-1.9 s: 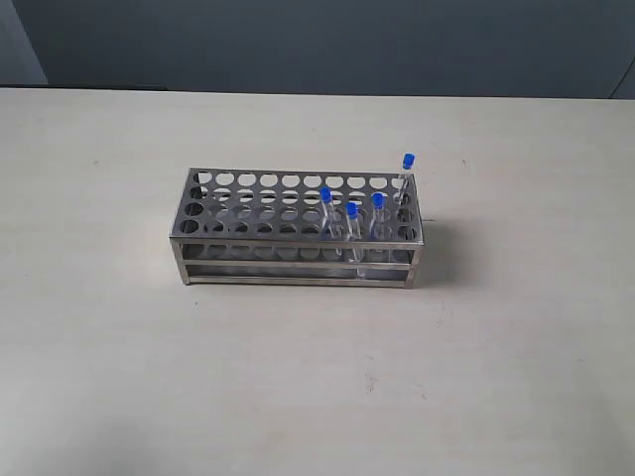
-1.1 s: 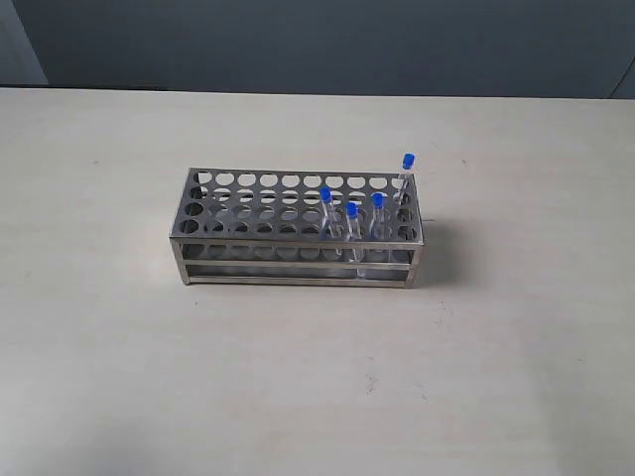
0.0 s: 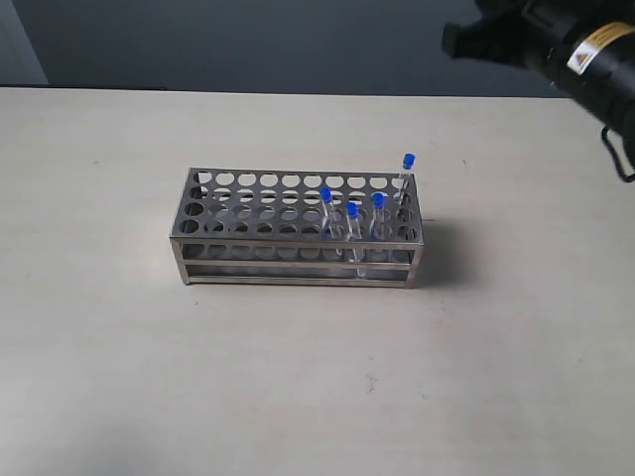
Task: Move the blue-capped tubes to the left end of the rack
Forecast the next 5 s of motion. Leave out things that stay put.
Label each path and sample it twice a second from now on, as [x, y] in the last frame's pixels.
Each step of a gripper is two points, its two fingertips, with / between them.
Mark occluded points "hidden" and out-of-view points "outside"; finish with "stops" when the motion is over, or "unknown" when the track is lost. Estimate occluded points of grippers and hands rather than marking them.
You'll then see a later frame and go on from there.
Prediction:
blue-capped tube: [402, 189] [402, 189] [402, 189] [402, 189] [402, 189] [401, 180] [399, 136] [288, 130] [211, 149] [199, 166] [203, 174]
robot's right gripper: outside [399, 103]/[435, 88] [395, 147]/[430, 135] [385, 154]/[418, 141] [390, 161]/[404, 156] [391, 159]/[399, 156] [399, 107]/[408, 103] [235, 57]/[245, 49] [182, 95]/[192, 88] [171, 119]/[180, 112] [169, 122]/[178, 114]

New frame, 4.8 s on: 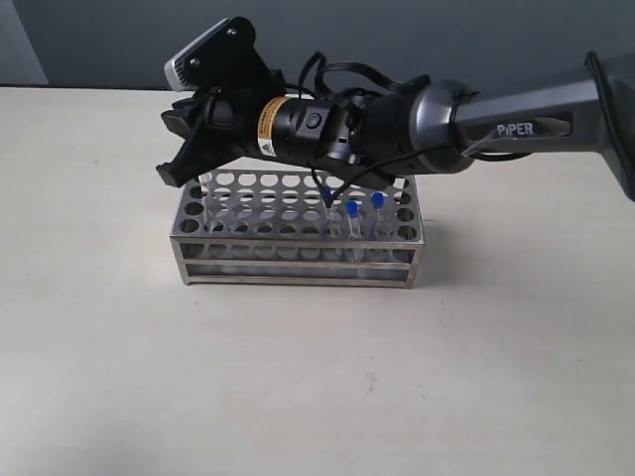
blue-capped tube: [202, 171] [204, 179] [207, 187] stops
blue-capped tube: [378, 226] [378, 226] [378, 226] [378, 226] [378, 226] hidden hidden hidden hidden hidden [232, 111]
robot's right gripper: [171, 119]/[180, 112] [177, 147]/[186, 140] [199, 125]/[225, 101] [318, 79]/[354, 54] [397, 163]/[433, 141] [366, 165]/[399, 147] [355, 186]/[384, 168] [369, 186]/[385, 177] [374, 174]/[384, 169] [376, 114]/[387, 107] [231, 46]/[241, 37]

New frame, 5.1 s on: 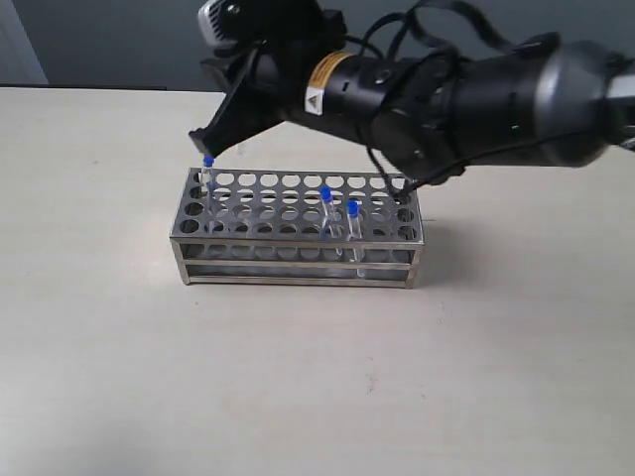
blue-capped tube: [232, 111] [190, 164] [196, 198] [200, 212] stops
robot's right gripper: [208, 69]/[219, 60] [159, 123]/[168, 113] [166, 161]/[174, 152] [155, 170]/[182, 141] [200, 68]/[234, 32] [344, 154]/[380, 128] [314, 177]/[356, 149] [332, 201]/[371, 178] [336, 213]/[370, 192] [342, 206]/[353, 199] [335, 132]/[346, 124]

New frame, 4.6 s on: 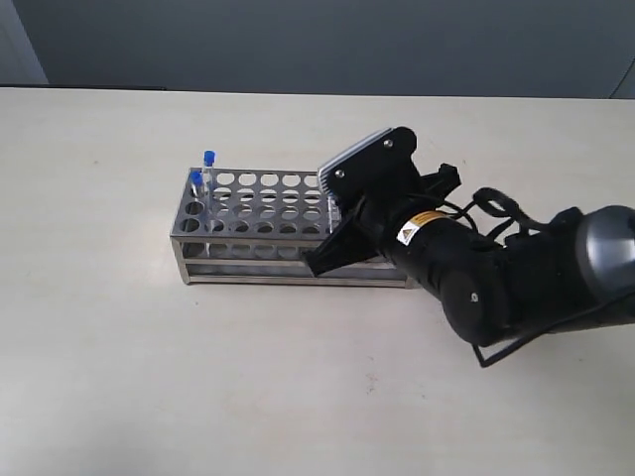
robot's right gripper: [342, 199]/[352, 192] [327, 118]/[338, 110] [198, 128]/[208, 120] [149, 147]/[158, 139] [158, 181]/[167, 173] [159, 187]/[167, 179] [149, 164]/[158, 155] [153, 174]/[162, 166] [159, 188]/[167, 181] [166, 200]/[175, 192] [164, 203]/[194, 176]

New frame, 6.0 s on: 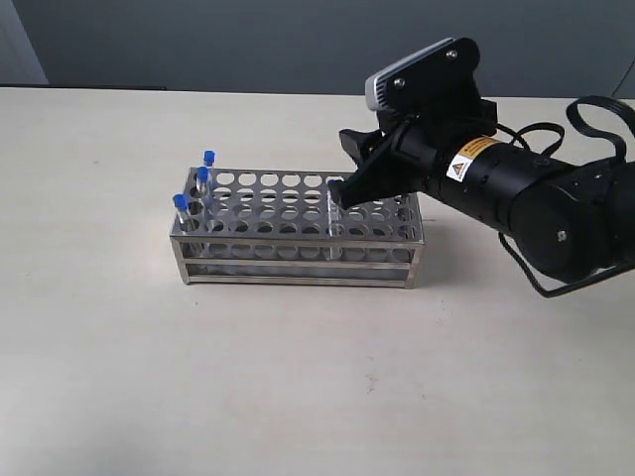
robot's right gripper: [340, 143]/[377, 121] [331, 155]/[377, 130] [300, 165]/[343, 143] [304, 186]/[329, 174] [312, 185]/[321, 181] [306, 117]/[316, 112] [174, 134]/[184, 125] [165, 146]/[175, 138] [151, 149]/[161, 141] [139, 156]/[149, 148] [143, 145]/[152, 136]

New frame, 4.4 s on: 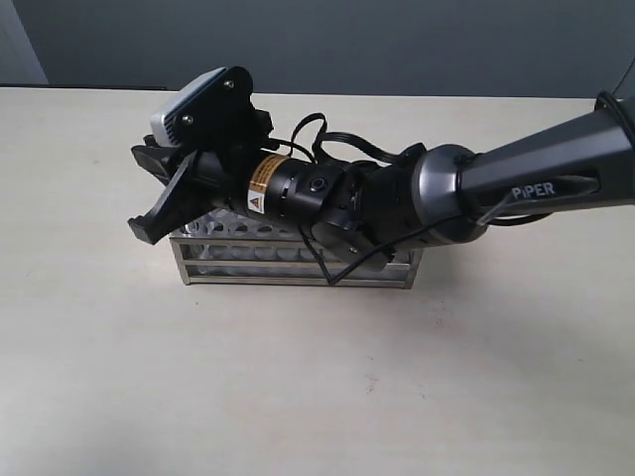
blue-capped tube: hidden hidden [179, 173] [181, 182] [188, 198] [194, 212] stops
robot's right gripper: [141, 155]/[151, 147] [144, 155]/[154, 146] [130, 121]/[140, 111] [131, 136]/[140, 127] [152, 145]/[161, 137] [160, 165]/[170, 158] [154, 178]/[180, 156] [144, 93]/[170, 73] [291, 117]/[291, 117] [366, 73]/[367, 73] outside

